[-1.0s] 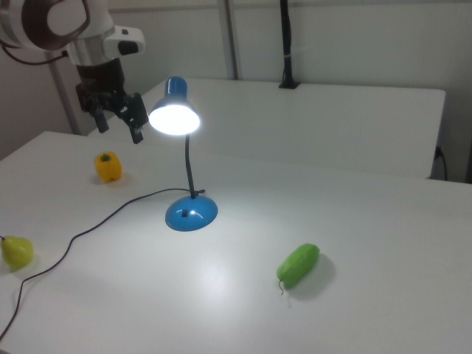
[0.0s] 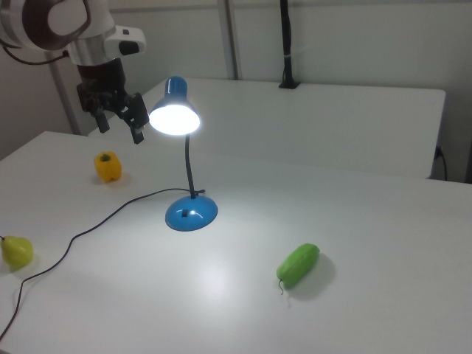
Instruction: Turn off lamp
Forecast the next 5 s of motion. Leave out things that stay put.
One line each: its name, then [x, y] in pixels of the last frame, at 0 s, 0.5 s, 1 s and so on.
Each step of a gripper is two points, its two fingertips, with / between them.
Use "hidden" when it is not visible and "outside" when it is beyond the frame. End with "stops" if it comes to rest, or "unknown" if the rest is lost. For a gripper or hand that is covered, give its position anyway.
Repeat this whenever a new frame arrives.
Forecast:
robot gripper: [104, 131]/[139, 142] [110, 134]/[134, 142] [116, 138]/[130, 142] [122, 142]/[125, 142] [122, 148]/[125, 147] [133, 164]/[137, 163] [149, 183]/[153, 183] [164, 201]/[167, 201] [171, 206]/[174, 206] [178, 210]/[181, 210] [184, 214]/[187, 214]

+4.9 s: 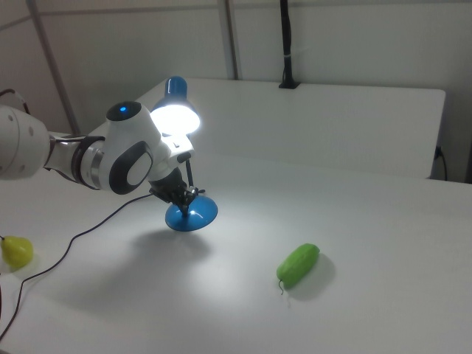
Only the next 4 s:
robot gripper: [184, 214]/[187, 214] [184, 215]/[187, 215] [182, 216]/[185, 216] [173, 219]/[176, 219] [164, 223]/[167, 223] [133, 209]/[152, 212] [108, 183]/[141, 189] [104, 157]/[139, 165] [100, 132]/[137, 141]

